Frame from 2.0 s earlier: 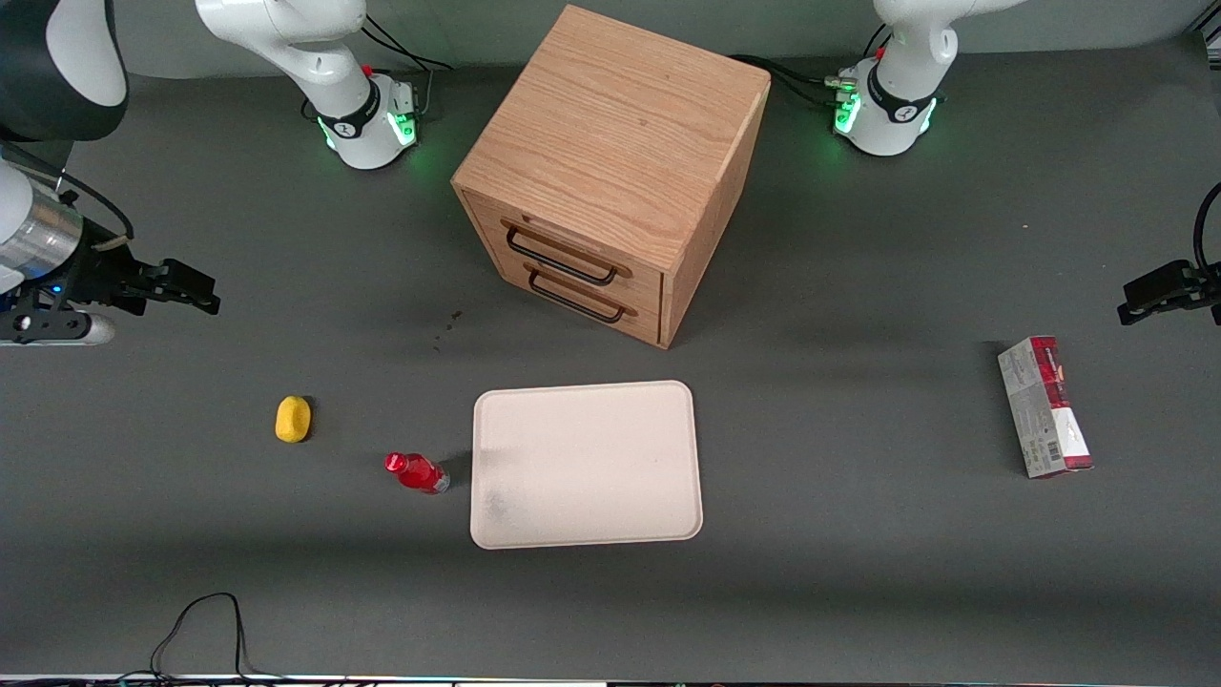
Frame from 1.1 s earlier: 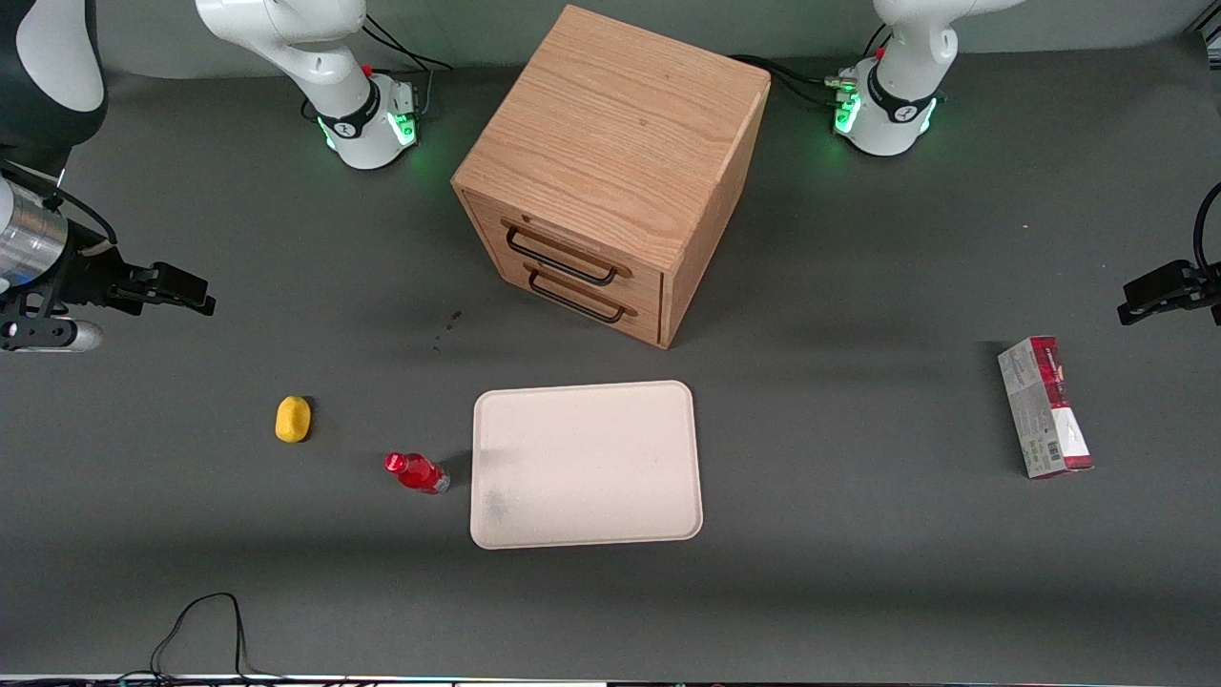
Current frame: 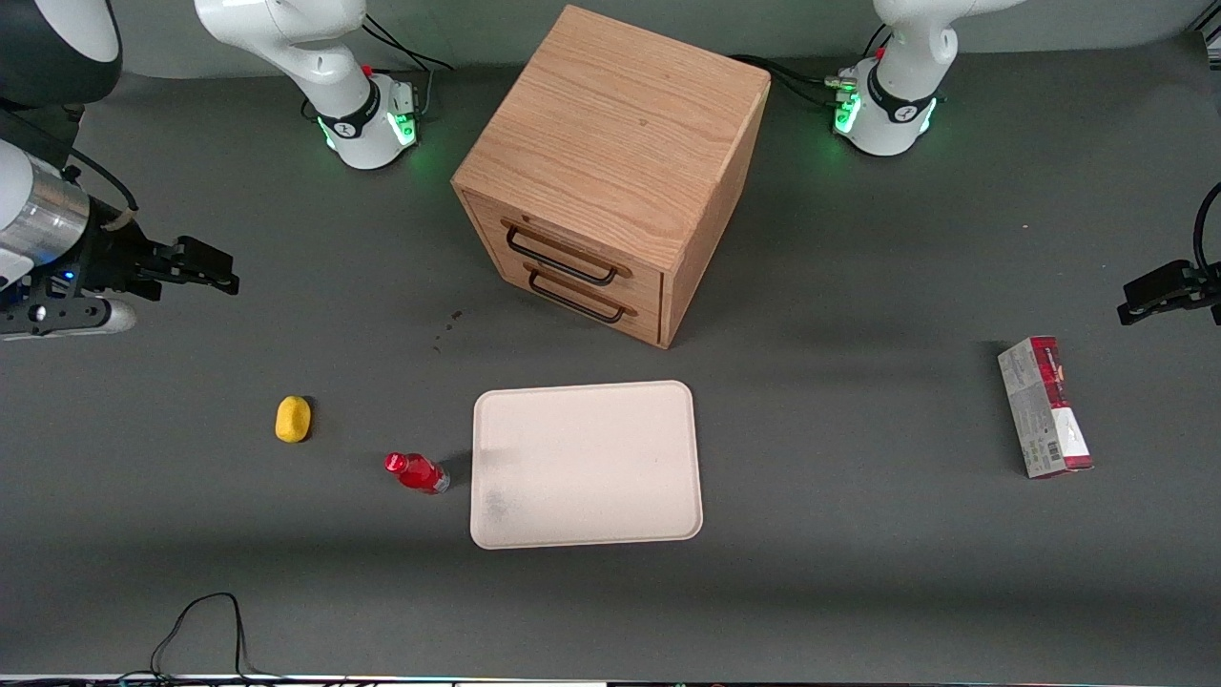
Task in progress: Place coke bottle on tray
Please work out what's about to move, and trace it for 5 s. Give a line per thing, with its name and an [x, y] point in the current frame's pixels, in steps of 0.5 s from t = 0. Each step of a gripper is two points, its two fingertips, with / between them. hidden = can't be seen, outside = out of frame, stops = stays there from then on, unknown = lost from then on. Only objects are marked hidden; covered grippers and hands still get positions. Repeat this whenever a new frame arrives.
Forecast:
red coke bottle: [418, 471] [418, 471] [418, 471] [418, 471] [418, 471] [418, 471] [418, 471] [418, 471] [418, 471] [410, 461] [382, 426]
gripper: [166, 295]/[238, 289] [267, 336]/[339, 336] [285, 351]/[356, 353] [341, 431]/[404, 434] [362, 455]/[422, 458] [367, 458]/[427, 460] [370, 459]/[428, 459] [376, 460]/[429, 460] [396, 459]/[415, 459] [392, 449]/[411, 449] [346, 401]/[368, 401]

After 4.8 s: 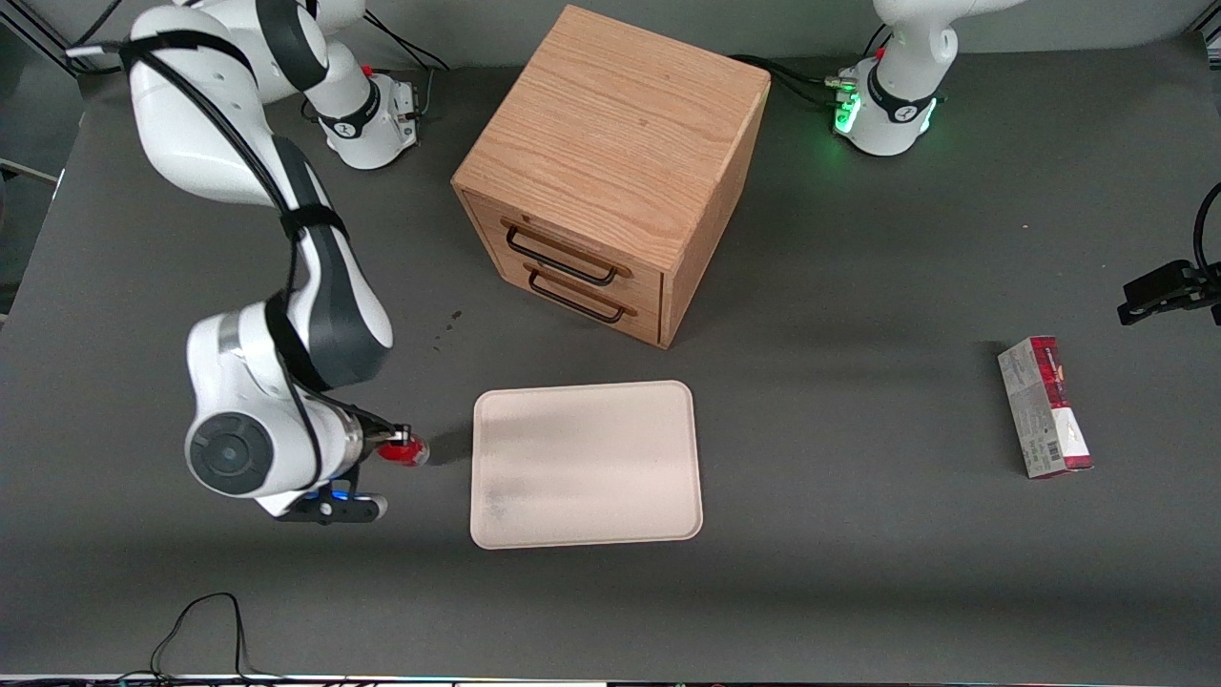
red coke bottle: [399, 447] [360, 398] [344, 374] [381, 405] [431, 436] [472, 466] [482, 481] [489, 489] stops
gripper: [371, 428]/[392, 429] [307, 354]/[331, 355] [299, 342]/[323, 343] [354, 378]/[376, 381] [420, 412]/[441, 416] [447, 438]/[467, 442] [458, 453]/[477, 457] [468, 461]/[487, 465] [469, 464]/[487, 468] [451, 463]/[501, 473] [449, 462]/[505, 473]

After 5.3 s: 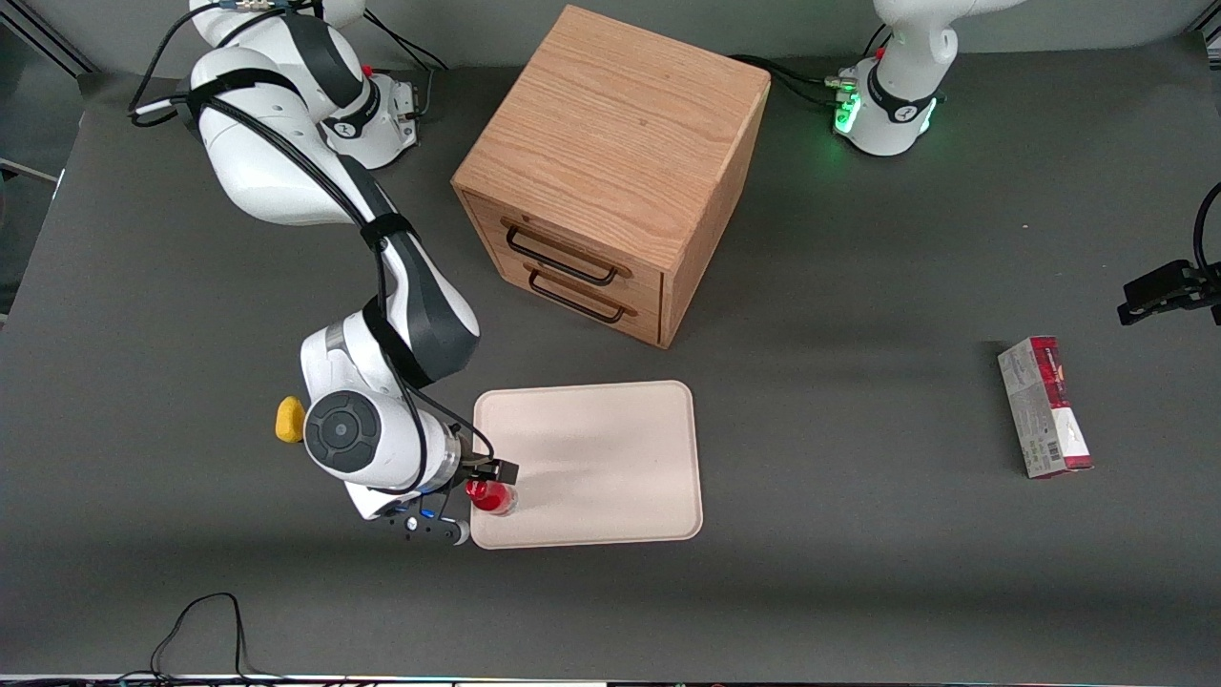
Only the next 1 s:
gripper: [449, 463]/[505, 474] [440, 454]/[498, 464] [350, 406]/[412, 413]

